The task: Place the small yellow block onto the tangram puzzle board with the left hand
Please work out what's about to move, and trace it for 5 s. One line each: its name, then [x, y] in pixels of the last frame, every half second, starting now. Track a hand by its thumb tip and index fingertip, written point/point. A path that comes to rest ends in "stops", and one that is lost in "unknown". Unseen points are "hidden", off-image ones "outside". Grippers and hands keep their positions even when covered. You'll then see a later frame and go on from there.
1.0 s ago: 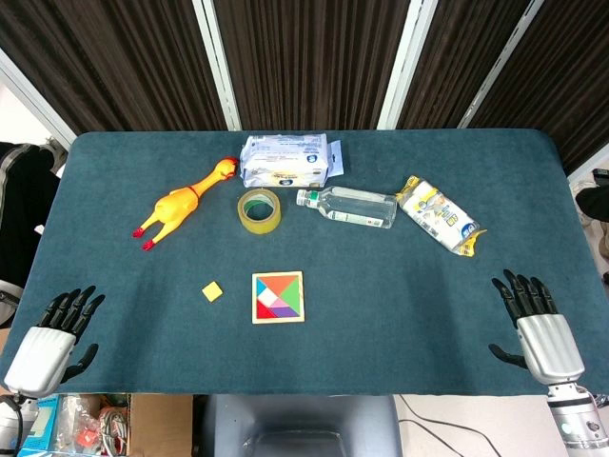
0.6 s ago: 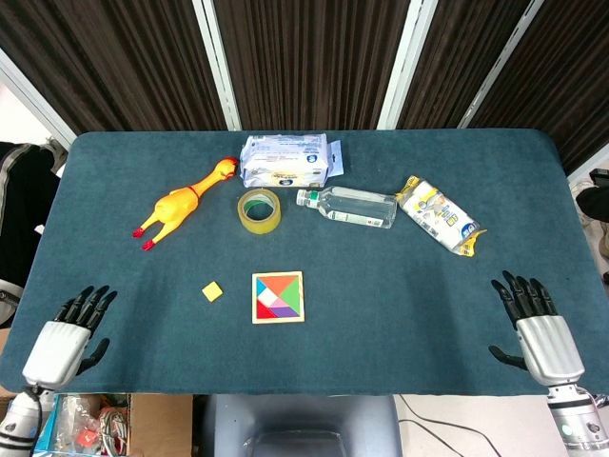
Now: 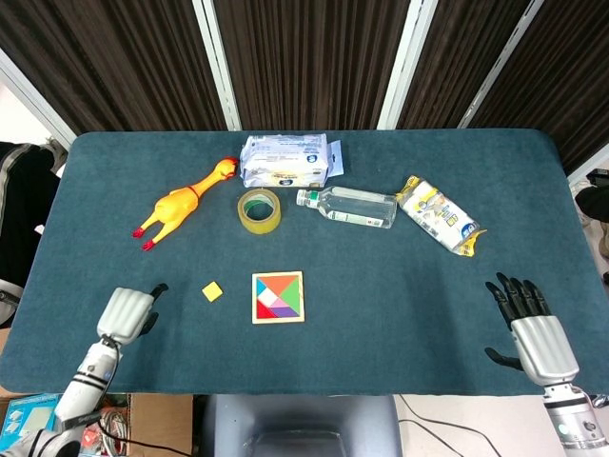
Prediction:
small yellow block: [212, 291] [212, 291] [212, 291] [212, 291] [213, 291] [226, 294] [246, 294] hidden hidden hidden hidden
left robot hand: [156, 314]/[167, 287] [180, 306]/[193, 283] [199, 302]/[214, 281] [206, 301]/[220, 282] [210, 300]/[223, 282] [222, 303]/[234, 284] [245, 301]/[258, 289] [258, 297]/[272, 287] [269, 297]/[282, 287] [274, 297]/[287, 286] [275, 298]/[288, 287]
right robot hand: [486, 349]/[486, 283] [485, 352]/[484, 285] [484, 353]/[483, 287] [486, 354]/[485, 287] [486, 355]/[484, 288] [483, 358]/[481, 290] [485, 361]/[482, 293] [487, 361]/[484, 293] stops

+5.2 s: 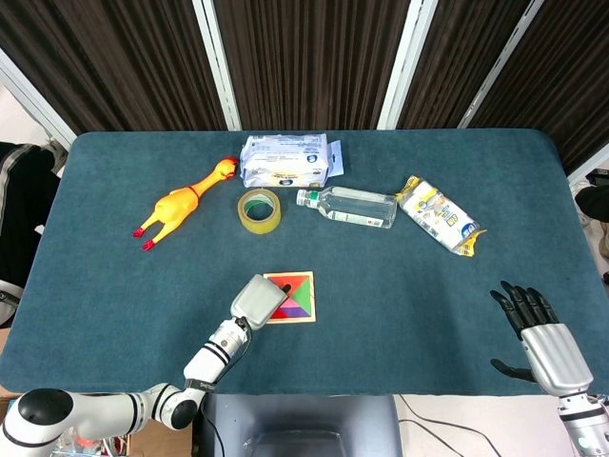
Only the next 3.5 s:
robot's left hand: [266, 314] [269, 315] [269, 313] [268, 314] [270, 322] [268, 321] [267, 319] [225, 295]

